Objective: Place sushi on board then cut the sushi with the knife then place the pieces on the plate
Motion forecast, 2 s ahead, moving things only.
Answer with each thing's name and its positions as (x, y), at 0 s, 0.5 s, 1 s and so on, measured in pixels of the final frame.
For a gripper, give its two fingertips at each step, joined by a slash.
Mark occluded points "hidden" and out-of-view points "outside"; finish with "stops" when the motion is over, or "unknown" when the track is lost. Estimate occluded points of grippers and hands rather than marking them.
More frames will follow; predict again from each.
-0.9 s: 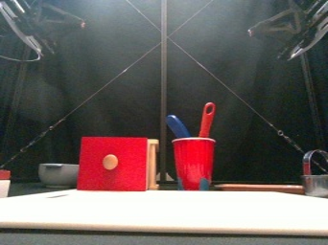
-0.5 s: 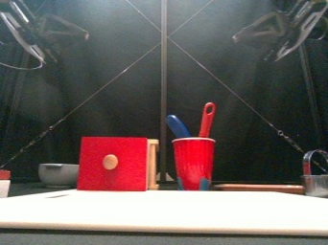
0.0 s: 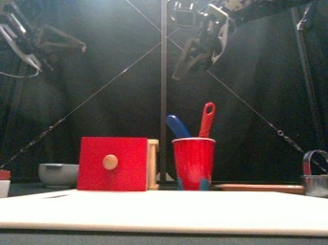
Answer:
left gripper: (84, 47)/(84, 49) (78, 62)/(79, 64) (77, 67)/(78, 69) (76, 70)/(77, 72) (76, 73)/(77, 75)
right gripper: (176, 78)/(175, 78) (132, 123)/(128, 122) (122, 138)/(113, 136) (128, 145)/(119, 143) (136, 109)/(129, 110)

